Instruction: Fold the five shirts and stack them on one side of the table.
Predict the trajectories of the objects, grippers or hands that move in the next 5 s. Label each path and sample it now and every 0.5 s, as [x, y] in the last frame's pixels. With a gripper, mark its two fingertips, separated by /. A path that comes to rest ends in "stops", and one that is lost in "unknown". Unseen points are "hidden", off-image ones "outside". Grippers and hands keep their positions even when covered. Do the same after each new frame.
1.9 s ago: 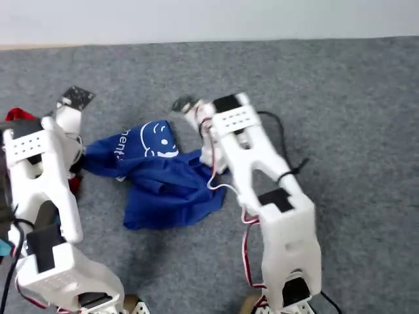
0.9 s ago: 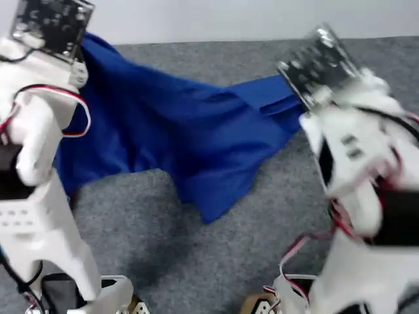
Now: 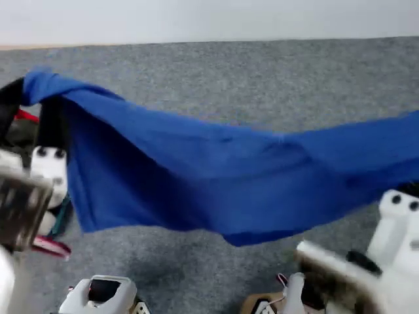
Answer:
blue T-shirt with white print: [226, 171] [226, 180] [230, 194] [246, 184] [241, 180] [230, 154] [232, 165] [233, 176] [234, 185] [232, 188] [232, 190]
left gripper: [47, 84]/[31, 78] [39, 97]/[21, 92] [40, 114]/[21, 109] [99, 118]/[88, 113] [134, 110]/[126, 106] [143, 73]/[138, 71] [139, 97]/[135, 95] [134, 126]/[130, 124] [129, 170]/[125, 167] [131, 193]/[127, 190] [132, 200]/[128, 198]
right gripper: [418, 130]/[418, 126] [418, 140]/[418, 137] [418, 153]/[418, 149] [417, 110]/[418, 106] [361, 87]/[368, 83] [331, 44]/[339, 41] [325, 80]/[332, 76] [320, 117]/[325, 114] [316, 167]/[320, 164] [306, 220]/[311, 217] [301, 244]/[306, 240]

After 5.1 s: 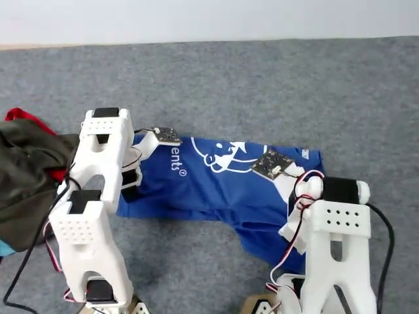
left gripper: [132, 201]/[127, 199] [127, 203]/[113, 200] [121, 207]/[97, 191] [125, 168]/[103, 156] [141, 155]/[121, 145] [138, 141]/[132, 138] [150, 125]/[135, 120] [210, 147]/[195, 133] [245, 214]/[238, 193] [261, 262]/[261, 239] [263, 255]/[263, 245]
right gripper: [301, 244]/[306, 241] [301, 244]/[307, 239] [301, 244]/[321, 228] [301, 201]/[321, 187] [293, 170]/[311, 161] [305, 154]/[312, 150] [310, 150]/[324, 145] [376, 174]/[399, 176] [408, 234]/[418, 247] [418, 280]/[418, 300] [418, 288]/[418, 307]

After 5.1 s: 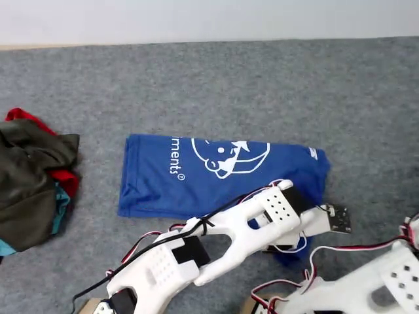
blue T-shirt with white print: [233, 186] [227, 180] [221, 176] stops
left gripper: [264, 250]/[263, 246] [264, 215]/[263, 211] [262, 185]/[260, 181] [255, 187]/[252, 183] [248, 189]/[245, 186] [241, 192]/[238, 188] [242, 193]/[237, 185] [243, 194]/[236, 182] [247, 189]/[237, 174] [233, 158]/[219, 144] [153, 155]/[131, 151]
right gripper: [418, 288]/[418, 307] [418, 288]/[418, 307] [418, 288]/[418, 307] [418, 288]/[418, 307] [418, 288]/[418, 307] [418, 288]/[418, 307] [418, 288]/[418, 307] [418, 288]/[418, 307] [418, 288]/[418, 307] [418, 288]/[418, 307] [406, 259]/[418, 273]

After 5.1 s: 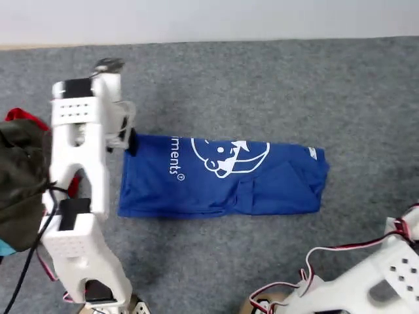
blue T-shirt with white print: [221, 177] [221, 177] [221, 177] [211, 176] [200, 175] [209, 175] [218, 174] [224, 175] [229, 176] [233, 177] [233, 177]
left gripper: [134, 156]/[110, 154] [130, 171]/[107, 168] [140, 179]/[124, 176] [129, 177]/[123, 176] [127, 173]/[122, 172] [167, 170]/[162, 167] [207, 166]/[202, 163] [234, 168]/[229, 164] [252, 172]/[248, 168] [271, 177]/[267, 173] [238, 165]/[228, 157]

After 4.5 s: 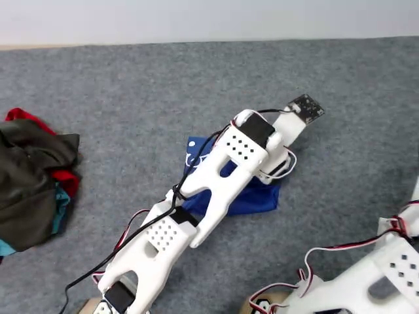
blue T-shirt with white print: [233, 177] [233, 177] [233, 177] [234, 181] stops
left gripper: [271, 177]/[267, 173] [238, 165]/[228, 157] [215, 162]/[202, 150] [237, 192]/[229, 178] [259, 222]/[255, 206] [192, 201]/[181, 191] [124, 179]/[106, 177] [70, 163]/[46, 166] [68, 169]/[46, 172] stops
right gripper: [397, 250]/[414, 263] [397, 250]/[414, 263] [397, 250]/[414, 263] [397, 250]/[414, 263] [397, 250]/[414, 263] [353, 220]/[374, 228] [310, 190]/[335, 193] [275, 165]/[303, 164] [275, 158]/[302, 157] [279, 158]/[301, 157] [279, 159]/[285, 158]

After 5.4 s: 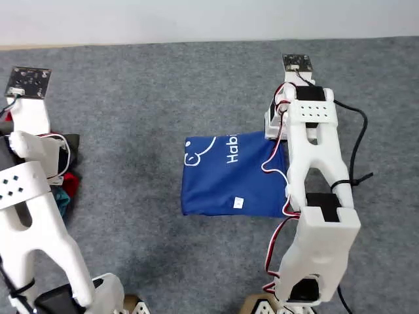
blue T-shirt with white print: [235, 175] [235, 177] [235, 177] [235, 177] [236, 176] [243, 172] [256, 163] [264, 156] [265, 155] stops
left gripper: [68, 170]/[46, 173] [68, 170]/[46, 173] [68, 170]/[46, 173] [68, 170]/[46, 173] [68, 170]/[46, 173] [68, 170]/[46, 173] [68, 170]/[46, 173] [68, 170]/[46, 173] [68, 170]/[46, 173] [68, 173]/[46, 176] [67, 178]/[47, 180]
right gripper: [278, 143]/[283, 143] [268, 150]/[290, 148] [258, 162]/[292, 158] [249, 177]/[287, 174] [250, 178]/[287, 175] [261, 172]/[291, 158] [278, 158]/[301, 138] [280, 147]/[306, 133] [271, 142]/[306, 141] [266, 143]/[301, 148] [263, 149]/[292, 154]

